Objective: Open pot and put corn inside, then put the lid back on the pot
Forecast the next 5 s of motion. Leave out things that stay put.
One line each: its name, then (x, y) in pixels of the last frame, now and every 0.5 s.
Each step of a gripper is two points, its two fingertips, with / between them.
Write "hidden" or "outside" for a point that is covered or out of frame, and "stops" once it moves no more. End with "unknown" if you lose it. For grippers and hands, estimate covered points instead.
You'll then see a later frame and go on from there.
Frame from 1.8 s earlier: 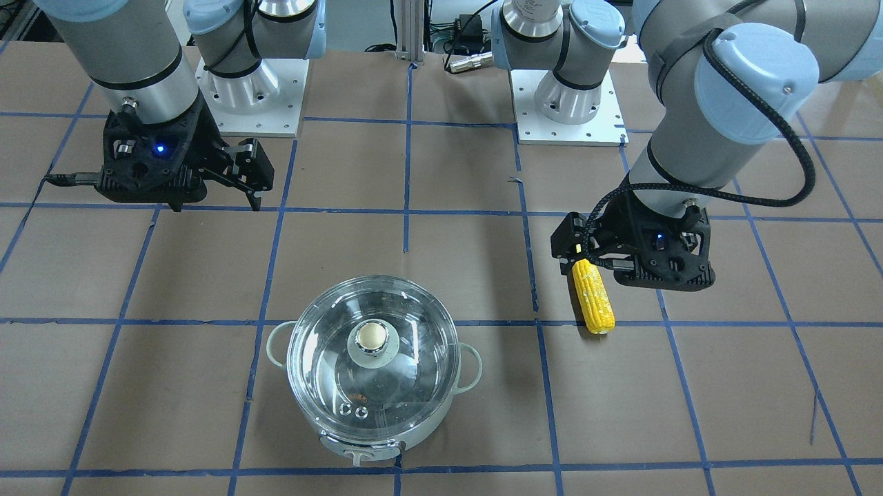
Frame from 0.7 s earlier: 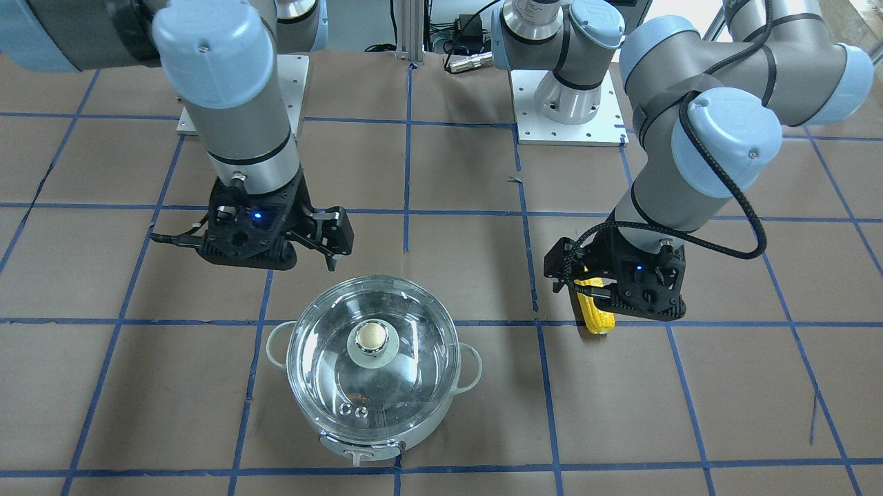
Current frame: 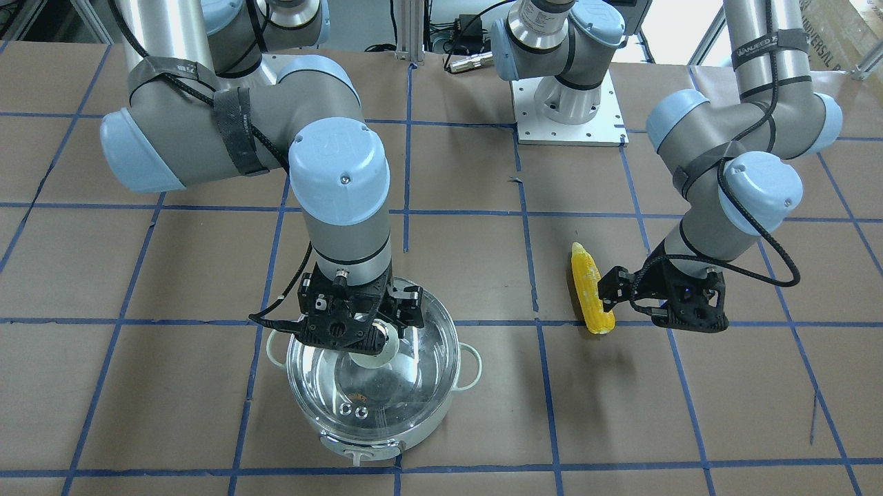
glass pot lid: (373, 355) (373, 355) (373, 355) (339, 358) (276, 363) (213, 368) (167, 364) (140, 350) (121, 341) stops
yellow corn cob: (592, 289) (592, 289) (592, 289) (593, 289) (596, 288) (599, 287) (573, 285) (519, 283) (471, 290) (438, 322) (405, 354)
robot's left gripper: (659, 314)/(606, 307) (652, 306)/(603, 309) (636, 299)/(588, 305) (625, 306)/(579, 312) (623, 309)/(578, 314) (603, 312)/(585, 315) (628, 298)/(618, 300) (587, 280)/(575, 282) (467, 334)/(455, 336) (391, 368)/(379, 370) (391, 370)/(362, 375)
robot's right gripper: (399, 331)/(336, 323) (403, 344)/(341, 336) (397, 346)/(343, 340) (387, 347)/(353, 343) (379, 347)/(342, 343) (269, 350)/(227, 348) (152, 358)/(109, 361) (130, 347)/(89, 349) (134, 332)/(94, 333) stops

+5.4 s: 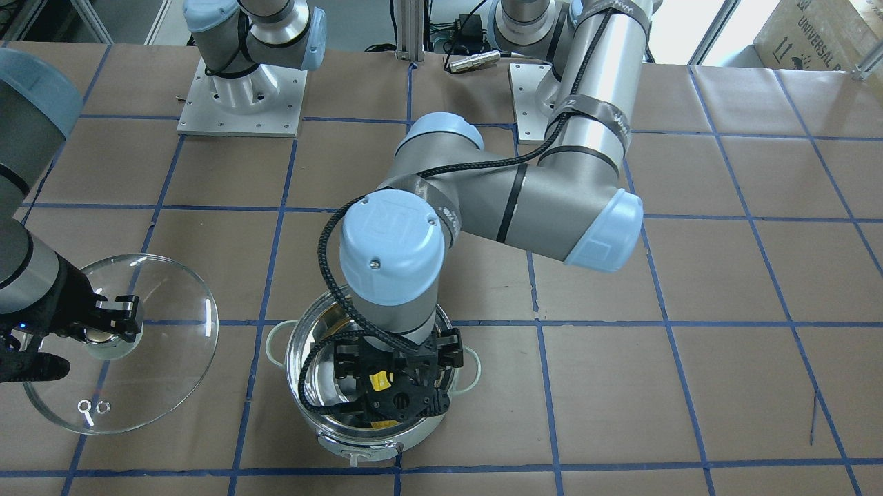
glass pot lid: (120, 343) (176, 338) (233, 333) (277, 338) (311, 352) (344, 365) (362, 362) (373, 359) stops
robot's left gripper: (434, 373)/(370, 380) (534, 365)/(463, 365) (636, 320)/(565, 318) (655, 287)/(587, 282) (659, 277)/(590, 274) (640, 249)/(576, 252) (639, 258)/(576, 264) (634, 231)/(571, 236) (624, 235)/(564, 240) stops
robot's right gripper: (132, 335)/(93, 336) (155, 325)/(114, 324) (238, 317)/(197, 313) (312, 329)/(273, 322) (350, 346)/(311, 340) (362, 353)/(325, 347) (385, 350)/(350, 343) stops

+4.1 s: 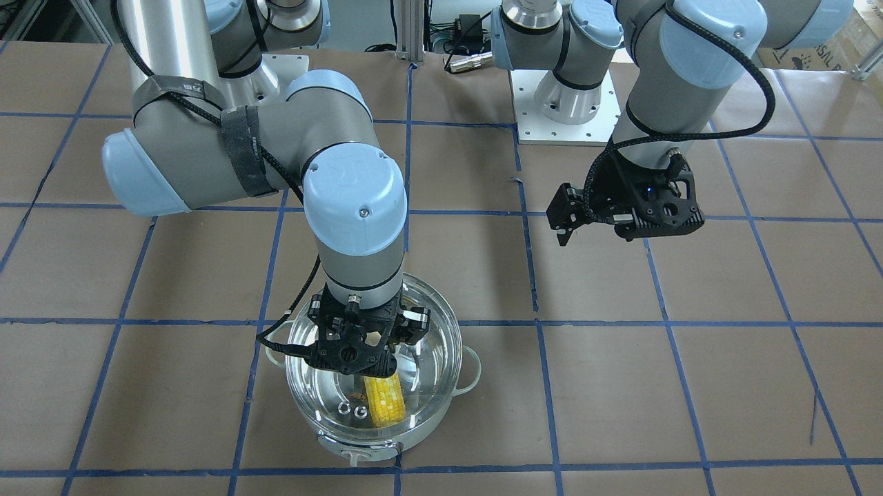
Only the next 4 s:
robot's right gripper: (391, 345)/(357, 341) (390, 348)/(356, 344) (389, 350)/(355, 345) (390, 348)/(356, 343) (389, 344)/(355, 340) (398, 346)/(344, 338) (345, 347)/(275, 343) (274, 259)/(202, 261) (231, 199)/(155, 203)

